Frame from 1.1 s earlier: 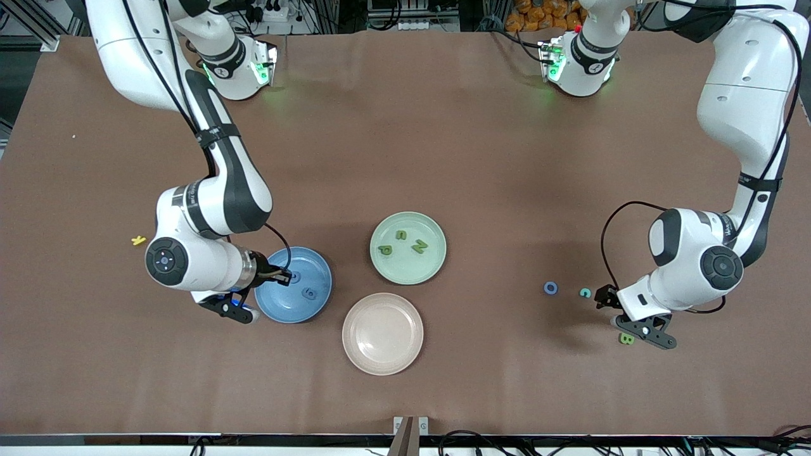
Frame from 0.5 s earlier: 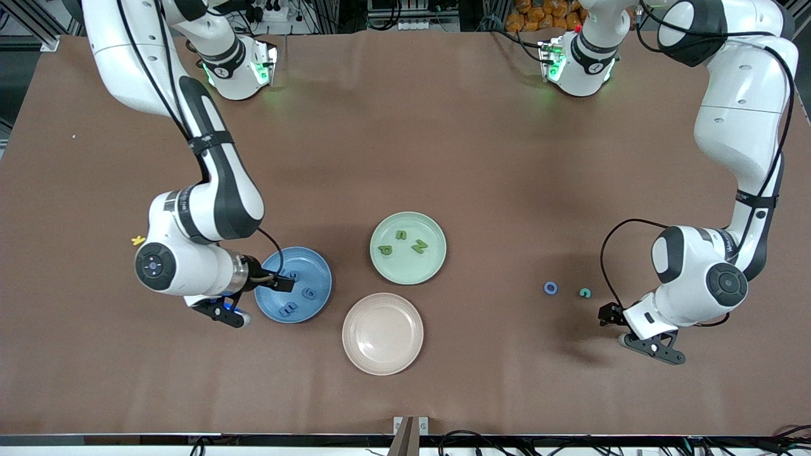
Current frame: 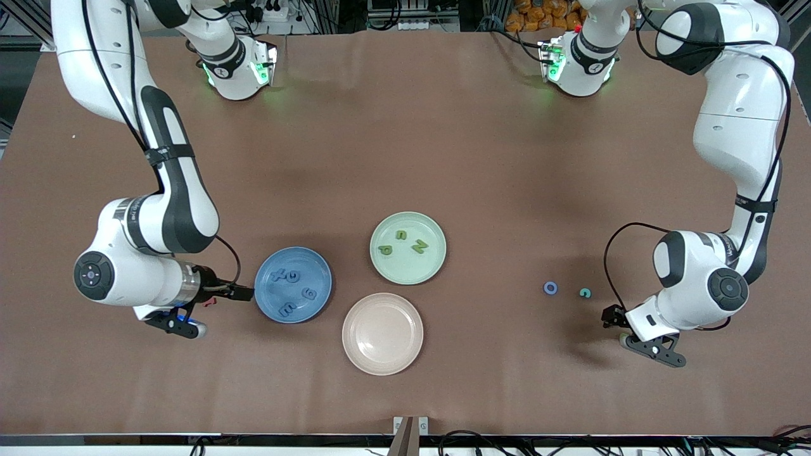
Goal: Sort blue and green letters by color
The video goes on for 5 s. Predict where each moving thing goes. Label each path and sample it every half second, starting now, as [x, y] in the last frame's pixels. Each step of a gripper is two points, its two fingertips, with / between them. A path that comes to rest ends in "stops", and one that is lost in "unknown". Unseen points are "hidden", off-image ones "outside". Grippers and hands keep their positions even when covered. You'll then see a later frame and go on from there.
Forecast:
robot's left gripper: [606, 326]/[637, 338] [611, 328]/[640, 340] [615, 331]/[637, 342] [615, 332]/[635, 342] [617, 334]/[630, 341] [609, 335]/[622, 341] [571, 325]/[585, 330] [478, 285]/[491, 288] [426, 252]/[439, 252] [401, 238]/[427, 238] [436, 258]/[477, 253]
robot's right gripper: [219, 282]/[251, 292] [181, 276]/[218, 282] [145, 256]/[183, 260] [126, 234]/[164, 238] [108, 222]/[149, 225] [73, 200]/[118, 204] [32, 175]/[84, 178] stops

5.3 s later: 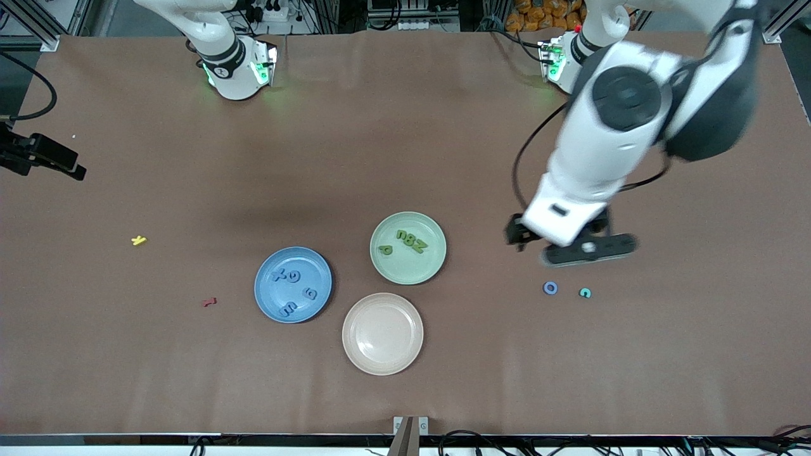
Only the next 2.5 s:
robot's left gripper: [521, 247]/[569, 240] [643, 211]/[701, 211] [690, 181]/[747, 182] [687, 163]/[744, 163] [695, 166]/[752, 165] [697, 166]/[754, 165]

